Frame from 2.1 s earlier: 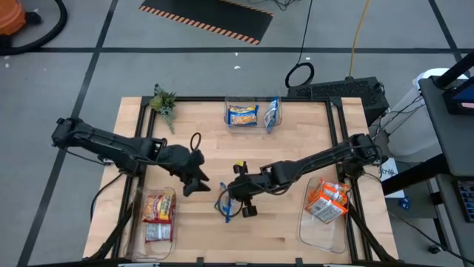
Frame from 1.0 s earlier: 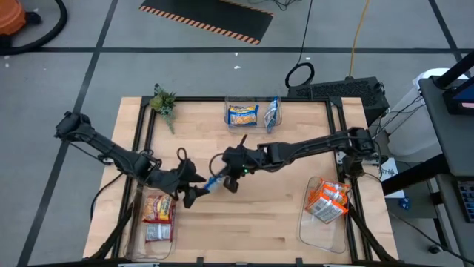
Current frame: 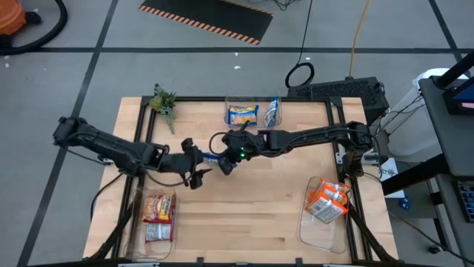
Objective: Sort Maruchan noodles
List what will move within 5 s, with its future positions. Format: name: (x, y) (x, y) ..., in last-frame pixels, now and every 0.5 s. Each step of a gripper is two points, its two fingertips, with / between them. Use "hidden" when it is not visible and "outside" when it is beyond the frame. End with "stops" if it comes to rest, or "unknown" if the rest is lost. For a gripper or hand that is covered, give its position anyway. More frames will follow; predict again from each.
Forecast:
blue Maruchan noodle packet: (219, 159) (224, 161) (226, 158) (232, 150) (239, 140) (246, 130) (253, 114) (260, 98) (259, 94) (248, 109) (246, 114)
robot's left gripper: (209, 157)/(212, 170) (214, 152)/(214, 165) (216, 156)/(215, 169) (220, 157)/(220, 165) (223, 153)/(223, 159) (237, 132)/(237, 139) (251, 94)/(253, 101) (266, 89)/(268, 95) (249, 91)/(251, 97) (243, 97)/(244, 103) (243, 99)/(244, 109)
robot's right gripper: (217, 158)/(217, 158) (220, 159)/(220, 159) (220, 155)/(220, 155) (220, 150)/(220, 150) (224, 144)/(225, 143) (269, 120)/(272, 117) (301, 100)/(305, 96) (304, 121)/(307, 118) (294, 127)/(294, 126) (288, 126)/(288, 126) (288, 126)/(288, 126)

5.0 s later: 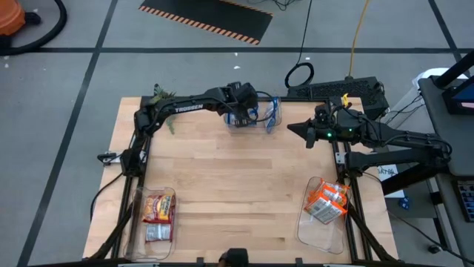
robot's left gripper: (243, 99)/(244, 109) (248, 112)/(253, 121) (257, 104)/(258, 116) (262, 115)/(262, 122) (254, 131)/(254, 131) (244, 144)/(244, 144) (225, 141)/(225, 141) (207, 146)/(207, 146) (194, 142)/(194, 142) (189, 145)/(189, 145) (189, 146)/(189, 146)
robot's right gripper: (288, 126)/(288, 126) (286, 127)/(286, 127) (279, 138)/(279, 138) (282, 143)/(282, 143) (282, 147)/(282, 147) (282, 150)/(282, 150) (285, 149)/(285, 149) (285, 148)/(285, 148) (290, 144)/(290, 144) (291, 153)/(291, 153) (293, 161)/(293, 161)

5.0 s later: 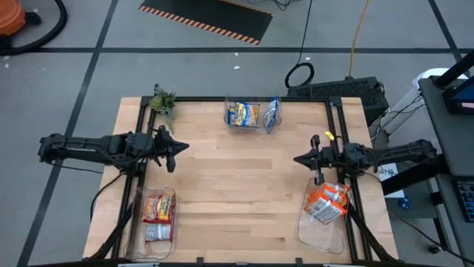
robot's left gripper: (189, 146)/(189, 146) (189, 146)/(189, 146) (190, 149)/(190, 149) (183, 149)/(183, 149) (187, 154)/(187, 154) (185, 154)/(185, 154) (186, 157)/(186, 157) stops

